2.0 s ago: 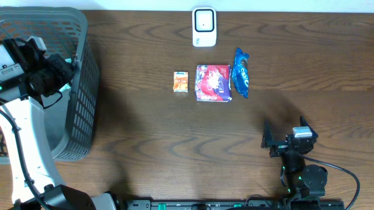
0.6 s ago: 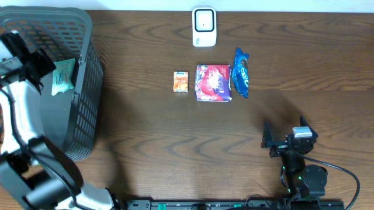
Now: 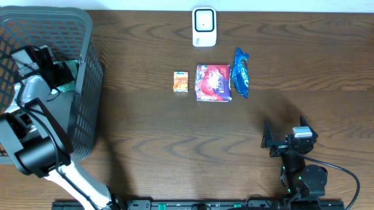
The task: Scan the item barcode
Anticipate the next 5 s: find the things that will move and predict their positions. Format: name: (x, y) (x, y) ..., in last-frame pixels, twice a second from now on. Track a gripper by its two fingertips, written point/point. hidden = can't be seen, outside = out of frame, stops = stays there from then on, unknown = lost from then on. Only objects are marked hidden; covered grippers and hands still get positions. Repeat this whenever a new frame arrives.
teal packet: (65, 76) (64, 73) (28, 42) (71, 25) (128, 49) (157, 70) (149, 79) (151, 80) stops
robot's left gripper: (56, 76)/(69, 71) (60, 70)/(62, 69) (21, 41)/(24, 40) (70, 19)/(73, 18) (154, 43)/(156, 43) (152, 65)/(167, 63) (136, 44)/(153, 42) (102, 62)/(108, 61) (99, 81)/(102, 81) (85, 87)/(87, 86) (81, 79)/(84, 78)

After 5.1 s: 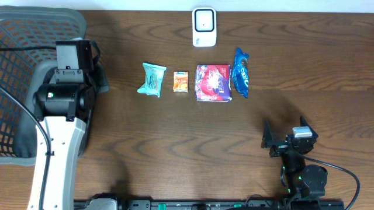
robot's left gripper: (83, 76)/(89, 75) (66, 65)/(103, 55) (53, 95)/(87, 79) (54, 101)/(89, 85) stops
robot's right gripper: (266, 120)/(299, 117) (266, 120)/(299, 117) (266, 120)/(299, 117) (266, 120)/(299, 117) (266, 120)/(299, 117) (266, 120)/(299, 117) (266, 120)/(299, 117) (270, 119)/(304, 117) (264, 118)/(298, 111) (255, 125)/(290, 105) (249, 85)/(276, 70)

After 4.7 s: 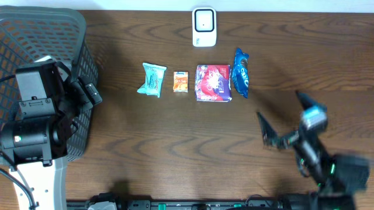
blue cookie packet: (241, 73) (241, 73) (241, 73) (241, 73) (241, 73) (246, 76) (256, 82) (258, 83) (257, 83) (253, 81) (258, 83)
robot's right gripper: (259, 107)/(293, 88) (238, 82)/(259, 69) (229, 80)/(253, 82) (244, 65)/(268, 69) (243, 56)/(260, 58) (238, 73)/(246, 74) (257, 77)/(278, 76) (246, 83)/(263, 79) (253, 82)/(265, 80) (255, 85)/(255, 85) (256, 72)/(256, 72)

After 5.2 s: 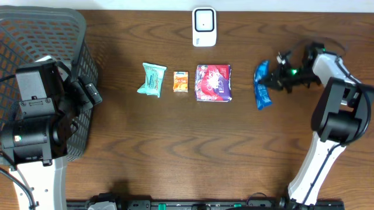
blue cookie packet: (262, 85) (264, 87) (264, 87) (266, 89) (269, 90) (271, 91) (269, 88) (266, 85) (265, 78) stops
robot's right gripper: (260, 83)/(260, 83) (293, 79)/(297, 82) (259, 96)/(267, 97) (270, 108)/(278, 109) (271, 79)/(288, 80) (261, 81)/(274, 83) (260, 50)/(266, 50) (258, 66)/(271, 67) (259, 79)/(265, 79) (259, 66)/(266, 68) (268, 55)/(269, 55)

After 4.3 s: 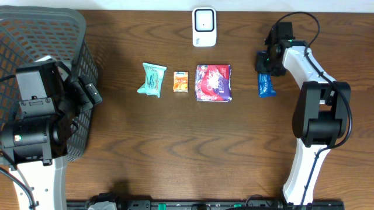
blue cookie packet: (265, 74) (266, 76) (267, 77) (268, 80) (271, 84) (265, 77) (259, 73) (257, 74) (257, 74) (258, 75) (260, 77)
robot's right gripper: (260, 68)/(265, 69) (261, 59)/(271, 61) (266, 66)/(266, 66) (270, 87)/(273, 87) (273, 96)/(283, 97) (264, 96)/(269, 97) (258, 92)/(261, 92) (256, 62)/(264, 64) (248, 54)/(258, 55) (253, 65)/(263, 66) (265, 66)/(278, 67)

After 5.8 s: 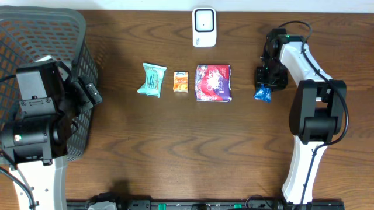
blue cookie packet: (265, 80) (271, 78) stops
red and purple pack: (213, 83) (213, 83) (213, 83) (213, 83) (218, 80) (229, 73) (236, 68) (232, 73) (220, 81) (212, 86) (212, 86)
robot's right gripper: (257, 89)/(271, 90) (269, 89)/(284, 89) (264, 86)/(282, 87) (237, 66)/(251, 67) (218, 82)/(226, 85) (235, 71)/(235, 71) (245, 64)/(245, 64) (235, 76)/(238, 75) (193, 76)/(217, 70) (224, 64)/(243, 62) (217, 79)/(223, 79)

